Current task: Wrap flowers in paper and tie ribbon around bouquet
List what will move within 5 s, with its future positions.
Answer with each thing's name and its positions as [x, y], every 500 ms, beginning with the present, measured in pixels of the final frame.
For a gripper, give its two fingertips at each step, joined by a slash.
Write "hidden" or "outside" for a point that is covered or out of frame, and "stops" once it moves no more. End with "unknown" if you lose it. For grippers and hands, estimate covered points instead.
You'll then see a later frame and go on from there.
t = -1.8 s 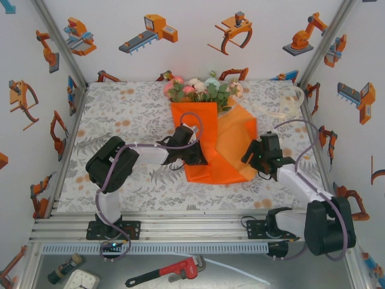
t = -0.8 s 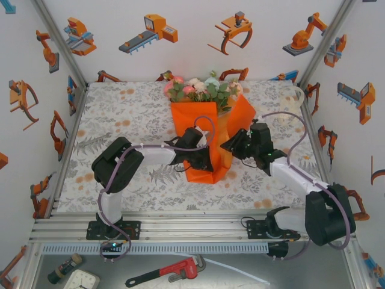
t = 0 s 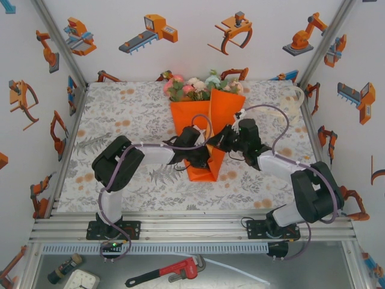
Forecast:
robot's left gripper: [210, 158]/[214, 158] [204, 148]/[208, 148] [188, 149]/[193, 149] [195, 156]/[199, 156] [195, 156]/[199, 155] [187, 153]/[194, 153] [199, 147]/[208, 147] [192, 153]/[201, 154] [188, 166]/[192, 165] [186, 164]/[191, 163] [182, 161]/[187, 159]
robot's right gripper: [213, 134]/[213, 134] [217, 132]/[217, 132] [212, 132]/[212, 132] [212, 132]/[212, 132] [200, 139]/[201, 139] [196, 139]/[202, 143] [195, 137]/[201, 141] [196, 137]/[202, 142] [206, 125]/[214, 129] [205, 136]/[212, 139] [210, 135]/[210, 135]

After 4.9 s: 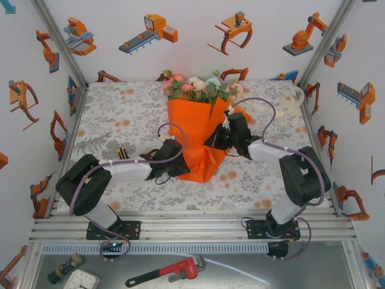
orange wrapping paper: [203, 133] [202, 133] [200, 133] [199, 133] [199, 133] [199, 134] [196, 134] stops
robot's left gripper: [181, 161]/[186, 160] [186, 159]/[191, 157] [189, 159]/[194, 157] [171, 156]/[180, 153] [182, 160]/[190, 156] [181, 164]/[181, 164] [176, 166]/[176, 166] [171, 167]/[177, 162] [174, 137]/[180, 134] [179, 156]/[185, 153] [180, 155]/[185, 153]
robot's right gripper: [209, 136]/[209, 136] [201, 135]/[201, 135] [187, 140]/[187, 140] [187, 144]/[187, 144] [187, 144]/[187, 144] [186, 139]/[191, 140] [204, 127]/[209, 130] [201, 129]/[206, 131] [200, 128]/[206, 131] [206, 125]/[211, 127] [229, 110]/[233, 114]

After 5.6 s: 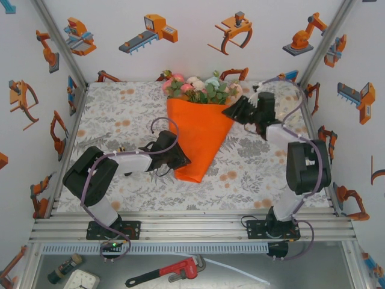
orange wrapping paper: [196, 134] [195, 135] [195, 135] [195, 136] [195, 136] [195, 136] [195, 136] [196, 135] [197, 134] [199, 137] [201, 141]
robot's left gripper: [180, 155]/[185, 152] [180, 155]/[185, 153] [179, 157]/[184, 155] [177, 159]/[183, 155] [170, 142]/[178, 136] [151, 115]/[158, 109] [161, 122]/[166, 118] [162, 106]/[167, 103] [162, 123]/[169, 119] [169, 145]/[174, 143] [167, 145]/[175, 142]
robot's right gripper: [229, 105]/[233, 108] [214, 133]/[218, 137] [233, 109]/[237, 114] [243, 101]/[247, 105] [219, 114]/[224, 117] [192, 141]/[198, 143] [186, 149]/[193, 150] [186, 152]/[192, 153] [186, 152]/[192, 153] [189, 160]/[196, 161] [199, 170]/[206, 171]

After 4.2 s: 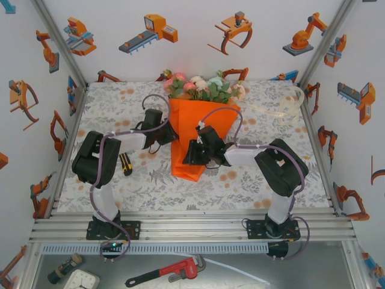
orange wrapping paper: [197, 134] [200, 138] [202, 143] stops
bunch of flowers: [203, 97] [202, 101] [201, 104] stops
robot's left gripper: [169, 131]/[175, 129] [171, 149]/[176, 146] [174, 136]/[182, 133] [187, 133]/[192, 131] [188, 127]/[193, 126] [188, 121]/[193, 119] [176, 111]/[181, 110] [175, 103]/[181, 101] [188, 120]/[194, 118] [191, 121]/[197, 120] [208, 148]/[215, 149]
robot's right gripper: [186, 154]/[192, 155] [194, 166]/[201, 167] [200, 170]/[206, 171] [199, 169]/[206, 170] [196, 161]/[201, 163] [198, 157]/[203, 159] [199, 158]/[205, 160] [198, 155]/[204, 157] [195, 156]/[201, 158] [213, 139]/[219, 141] [259, 104]/[266, 110]

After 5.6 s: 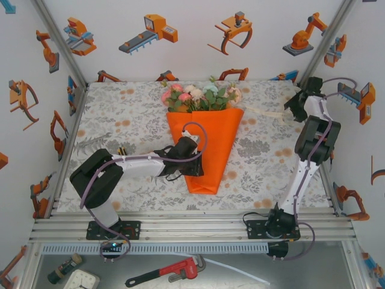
cream ribbon: [285, 108] [284, 110] [284, 99] [267, 95] [225, 123] [217, 128] [217, 126] [217, 126] [217, 127] [220, 129] [220, 130]
robot's left gripper: [196, 162]/[203, 163] [196, 161]/[203, 162] [195, 160]/[202, 161] [195, 157]/[202, 158] [192, 157]/[199, 158] [185, 143]/[196, 144] [144, 130]/[156, 125] [142, 132]/[156, 128] [141, 131]/[156, 128] [154, 131]/[168, 131] [166, 130]/[177, 134]
robot's right gripper: [295, 106]/[302, 114] [294, 105]/[297, 109] [300, 83]/[300, 83] [261, 31]/[261, 31] [161, 93]/[175, 93] [249, 83]/[264, 89] [265, 97]/[277, 103] [277, 92]/[288, 96] [281, 94]/[281, 94] [291, 88]/[291, 88] [288, 106]/[288, 106]

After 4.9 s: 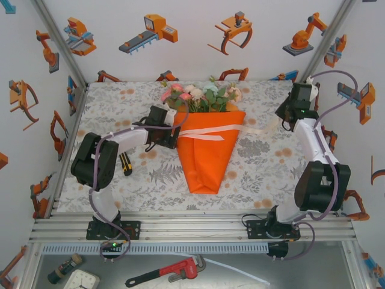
orange wrapping paper: [205, 145] [205, 145] [206, 145] [206, 145] [206, 145] [206, 145] [208, 145] [212, 145] [220, 147] stops
cream ribbon: [220, 129] [218, 132] [209, 142] [208, 152] [198, 162] [198, 163] [200, 163] [202, 164] [203, 175] [202, 186] [194, 188]
robot's left gripper: [164, 131]/[176, 136] [168, 130]/[169, 131] [123, 122]/[123, 122] [159, 132]/[163, 135] [140, 130]/[159, 134] [156, 138]/[170, 140] [164, 151]/[171, 152] [137, 159]/[137, 159] [142, 156]/[158, 154] [149, 166]/[149, 166] [109, 171]/[119, 162]
robot's right gripper: [289, 106]/[289, 106] [289, 106]/[289, 106] [323, 129]/[323, 129] [308, 134]/[310, 138] [247, 149]/[259, 153] [250, 157]/[250, 157] [264, 149]/[264, 149] [292, 160]/[292, 160] [305, 179]/[305, 179] [308, 175]/[308, 175] [291, 171]/[296, 177]

